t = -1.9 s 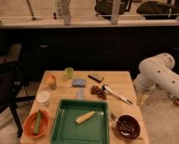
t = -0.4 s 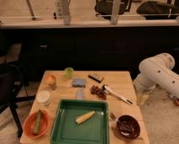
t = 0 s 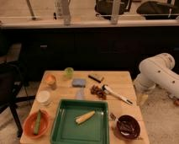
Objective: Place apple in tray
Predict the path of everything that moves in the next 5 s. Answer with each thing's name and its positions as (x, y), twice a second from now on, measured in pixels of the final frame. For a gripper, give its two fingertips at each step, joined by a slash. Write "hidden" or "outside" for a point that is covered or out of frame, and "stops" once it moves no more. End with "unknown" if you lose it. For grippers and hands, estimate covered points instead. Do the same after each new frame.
robot's right gripper: (139, 105)/(133, 85) (136, 104)/(127, 84) (129, 101)/(116, 84) (119, 101)/(101, 87) (119, 101)/(101, 87) (111, 97)/(92, 86) (98, 90)/(79, 83) (90, 88)/(71, 83) (81, 85)/(62, 82) (80, 85)/(61, 82) (79, 84)/(60, 82)

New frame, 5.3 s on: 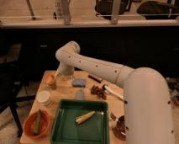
red-yellow apple: (50, 79) (50, 79) (50, 79) (50, 79) (50, 79) (50, 79) (50, 79) (50, 78) stops
robot's right gripper: (74, 81)/(56, 80) (66, 78)/(48, 78) (61, 77)/(43, 79) (60, 78)/(42, 80) (60, 78)/(43, 81) (58, 79)/(42, 81) (52, 81)/(47, 82) (50, 81)/(49, 81) (49, 77)/(48, 78) (48, 77)/(46, 77) (48, 78)/(47, 79)

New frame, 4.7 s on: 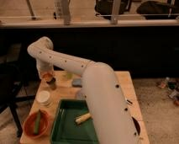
red-yellow apple: (48, 76) (50, 78) (55, 83) (59, 88) (59, 88) (61, 91) (63, 96) (66, 101) (70, 105) (72, 108) (73, 109)
robot's right gripper: (47, 78)/(46, 78) (50, 79)/(49, 79) (56, 84)/(55, 84) (59, 89)/(58, 89) (59, 89)/(58, 89) (62, 92)/(60, 92) (63, 97)/(62, 97) (66, 102)/(65, 101) (70, 105)/(69, 105) (73, 108)/(71, 108) (74, 109)/(72, 109)

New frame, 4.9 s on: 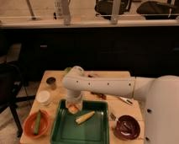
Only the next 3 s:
robot's right gripper: (74, 109)/(72, 109) (74, 109)/(72, 109) (73, 109)/(72, 109) (77, 110)/(68, 108) (82, 110)/(63, 106) stops

